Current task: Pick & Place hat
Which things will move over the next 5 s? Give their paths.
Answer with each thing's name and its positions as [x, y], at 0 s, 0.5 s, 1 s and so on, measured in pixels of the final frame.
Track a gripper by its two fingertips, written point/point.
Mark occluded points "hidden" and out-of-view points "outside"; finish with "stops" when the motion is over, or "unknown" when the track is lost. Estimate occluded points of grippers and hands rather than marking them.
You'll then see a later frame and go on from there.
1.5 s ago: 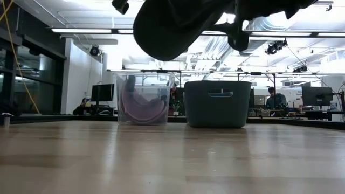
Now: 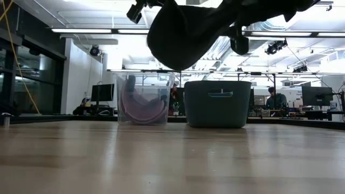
black cap: [184, 33] [191, 29] [192, 28] [193, 32] [197, 40] [200, 46] [213, 46] [215, 52] [209, 61] [208, 63] [207, 65]
robot's left gripper: [178, 7]/[178, 7] outside outside [179, 4]/outside [173, 16]/outside [153, 11]/outside [144, 19]/[153, 7] [143, 23]/[150, 11] [138, 26]/[144, 15] stops
robot's right gripper: [204, 19]/[205, 31] [203, 6]/[203, 18] [203, 14]/[203, 15] [203, 18]/[203, 18] [204, 28]/[204, 28] [206, 34]/[206, 34] [219, 32]/[219, 32] [219, 39]/[219, 39] [207, 47]/[207, 47] [210, 54]/[210, 54] [208, 54]/[208, 54]

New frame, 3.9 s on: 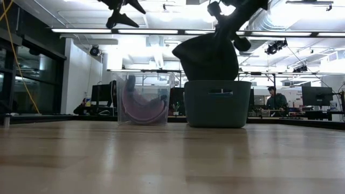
black cap: [209, 61] [208, 63] [207, 65] [207, 69] [210, 84] [213, 99] hidden hidden hidden hidden hidden
robot's left gripper: [139, 26]/[145, 14] [137, 27]/[142, 16] [137, 25]/[142, 13] [137, 26]/[142, 14] [136, 27]/[141, 14] [136, 27]/[141, 15] [134, 28]/[139, 16] [134, 29]/[139, 17] [133, 29]/[139, 17] [130, 32]/[136, 19] [124, 30]/[129, 14]
robot's right gripper: [209, 47]/[209, 47] [210, 52]/[210, 52] [208, 54]/[208, 54] [203, 53]/[203, 53] [208, 85]/[208, 85] [218, 91]/[218, 91] [212, 88]/[220, 92] [207, 74]/[215, 77] [203, 59]/[206, 61] [217, 23]/[217, 23] [250, 16]/[250, 16]

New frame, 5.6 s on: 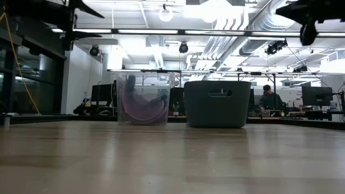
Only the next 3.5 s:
robot's left gripper: [103, 35]/[105, 18] [97, 45]/[99, 28] [96, 58]/[100, 41] [99, 66]/[102, 48] [94, 84]/[99, 67] [94, 84]/[99, 69] stops
robot's right gripper: [276, 11]/[276, 11] [270, 14]/[270, 14] [268, 21]/[268, 21] [270, 18]/[270, 18] [267, 31]/[267, 31] [265, 49]/[265, 49] [266, 53]/[266, 53] [266, 53]/[266, 53]

